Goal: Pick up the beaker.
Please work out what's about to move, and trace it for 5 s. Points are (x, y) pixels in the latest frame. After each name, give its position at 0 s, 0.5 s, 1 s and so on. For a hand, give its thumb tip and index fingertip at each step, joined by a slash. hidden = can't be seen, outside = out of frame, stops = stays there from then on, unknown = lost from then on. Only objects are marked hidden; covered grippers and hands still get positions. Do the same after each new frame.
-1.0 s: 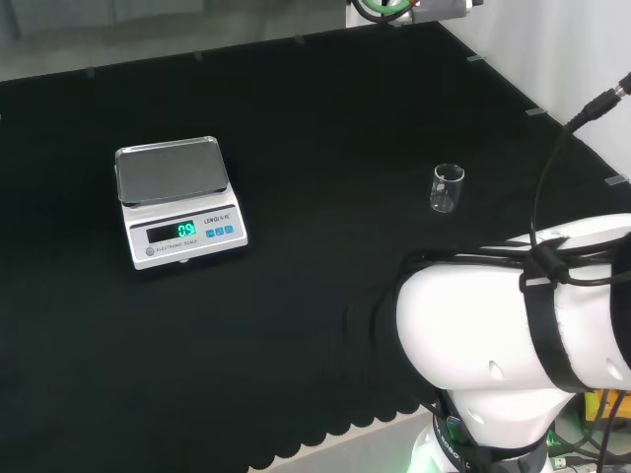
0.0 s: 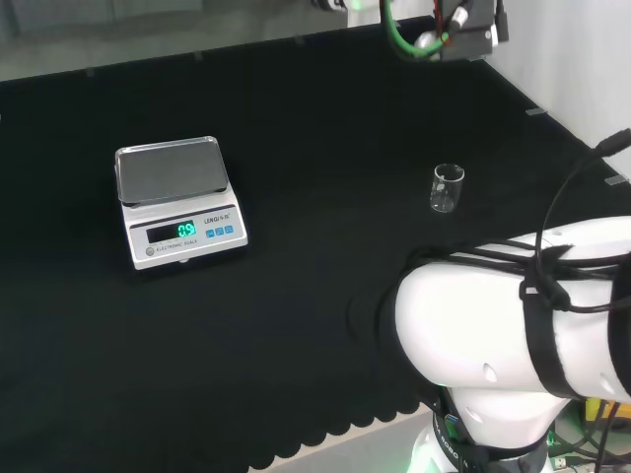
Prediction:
white robot hand: (317, 2)/(419, 44) (322, 20)/(413, 70) (358, 29)/(441, 82) (384, 46)/(462, 97) (390, 71)/(463, 120) (401, 99)/(468, 143) (431, 135)/(493, 170) (436, 159)/(495, 190) (433, 162)/(489, 192) (434, 157)/(487, 186) (435, 151)/(485, 180)

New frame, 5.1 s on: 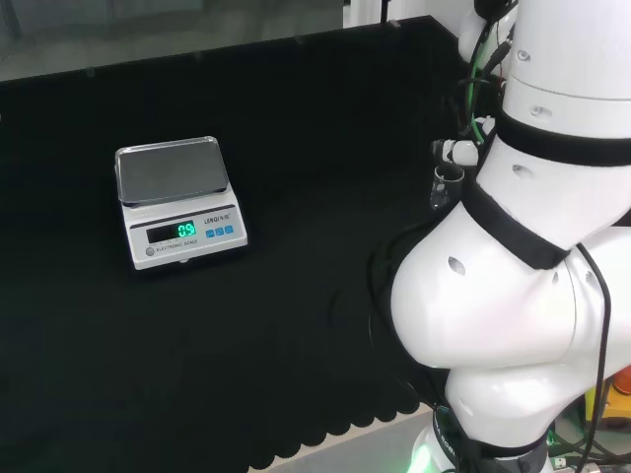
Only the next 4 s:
small clear glass beaker: (447, 188) (447, 188) (447, 188) hidden hidden hidden hidden hidden (415, 104)
white robot hand: (436, 150)/(484, 179) (416, 164)/(466, 190) (413, 170)/(463, 192) (415, 183)/(462, 194) (417, 195)/(461, 196) (416, 198)/(457, 193) (403, 162)/(446, 166) (391, 127)/(435, 140) (381, 99)/(426, 118)

